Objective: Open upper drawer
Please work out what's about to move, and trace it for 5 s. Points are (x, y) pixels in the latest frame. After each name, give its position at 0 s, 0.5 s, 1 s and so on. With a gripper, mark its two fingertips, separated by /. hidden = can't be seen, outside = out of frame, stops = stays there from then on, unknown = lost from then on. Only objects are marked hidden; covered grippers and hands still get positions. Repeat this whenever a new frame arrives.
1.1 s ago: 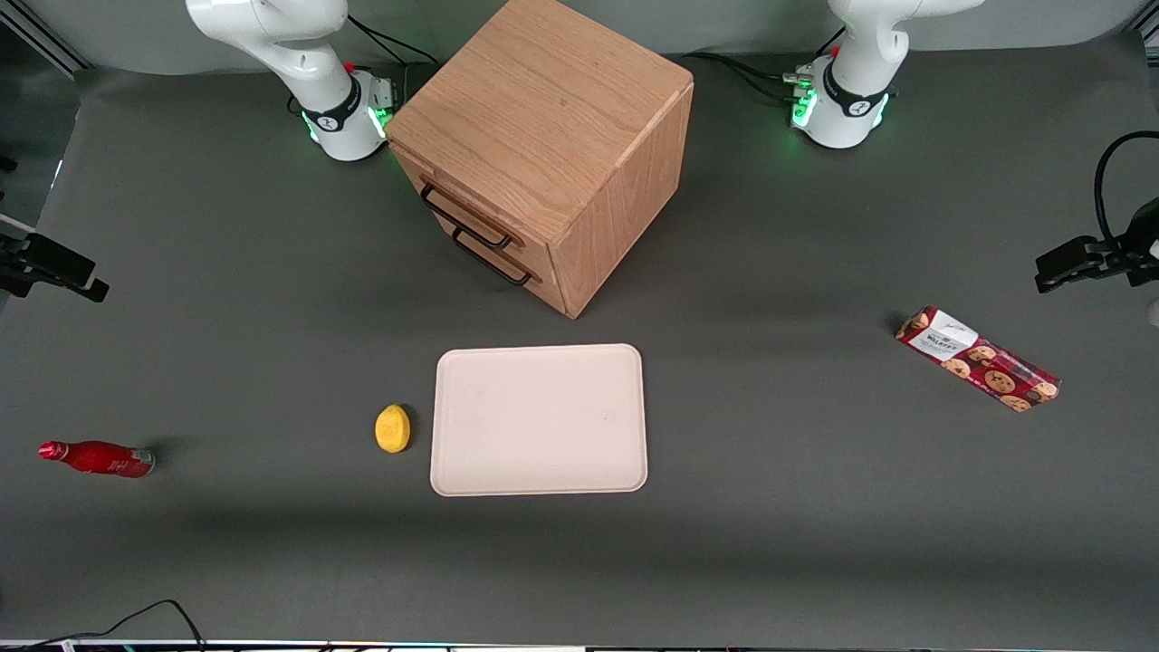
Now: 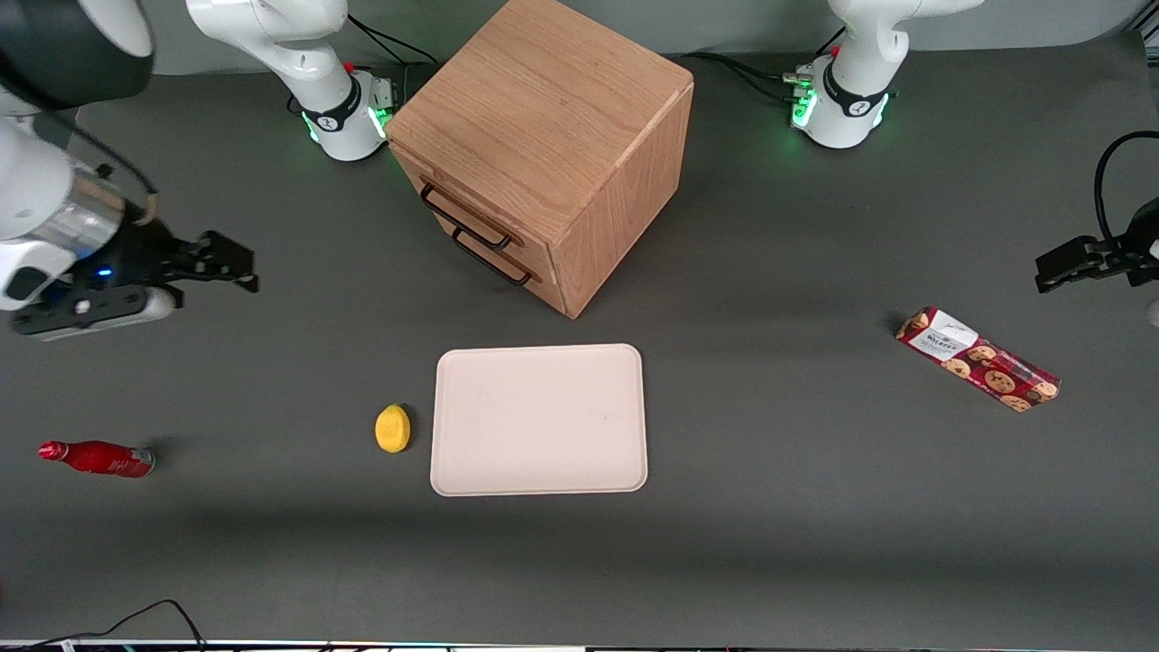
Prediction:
wooden upper drawer with black handle: (525, 150) (525, 150) (525, 150) (525, 150) (525, 150) (525, 150) (525, 150) (525, 150) (524, 152) (514, 165) (503, 181)
gripper: (184, 301)/(253, 287) (289, 296)/(348, 256) (348, 294)/(389, 240) (410, 277)/(441, 225) (436, 273)/(464, 223) (441, 271)/(468, 223) (445, 272)/(472, 224) (448, 277)/(475, 230) (447, 281)/(474, 235) (436, 291)/(465, 246) (416, 309)/(447, 264)

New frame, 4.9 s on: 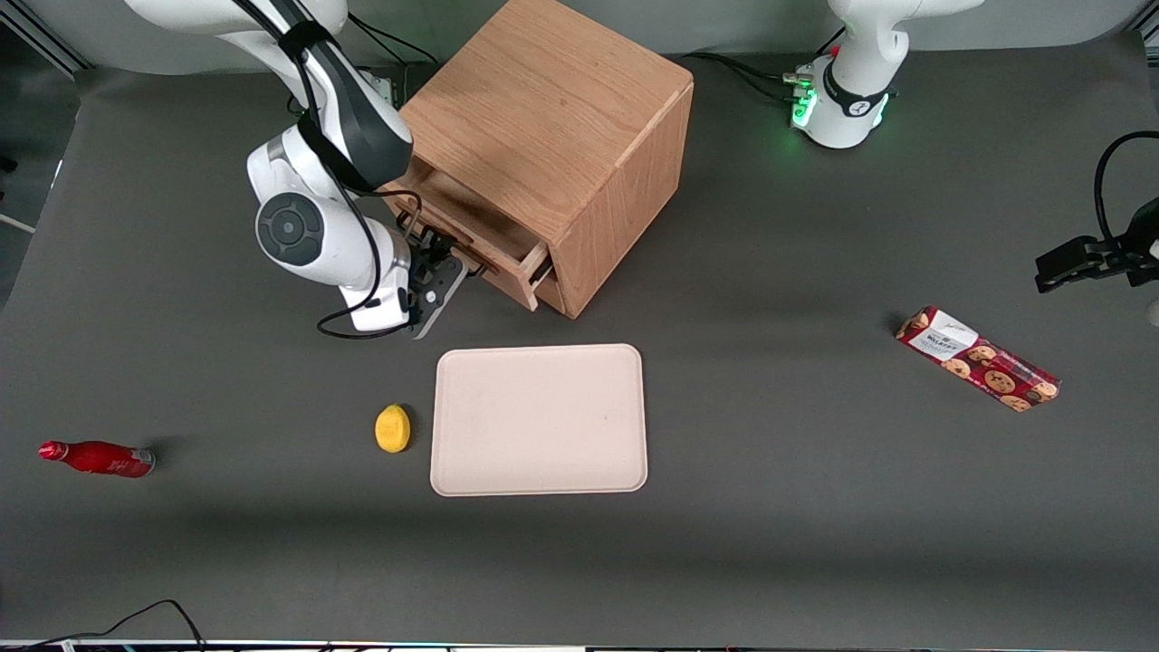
wooden upper drawer with black handle: (505, 177) (486, 202) (472, 220) (459, 236) (450, 246) (443, 254) (438, 260) stops
gripper: (419, 306)/(450, 261) (395, 331)/(428, 286) (379, 349)/(413, 304) (358, 364)/(393, 320) (344, 373)/(381, 329) (339, 379)/(376, 336) (325, 385)/(363, 343) (314, 389)/(354, 348) (304, 390)/(346, 347) (235, 370)/(292, 329) (143, 273)/(214, 259)

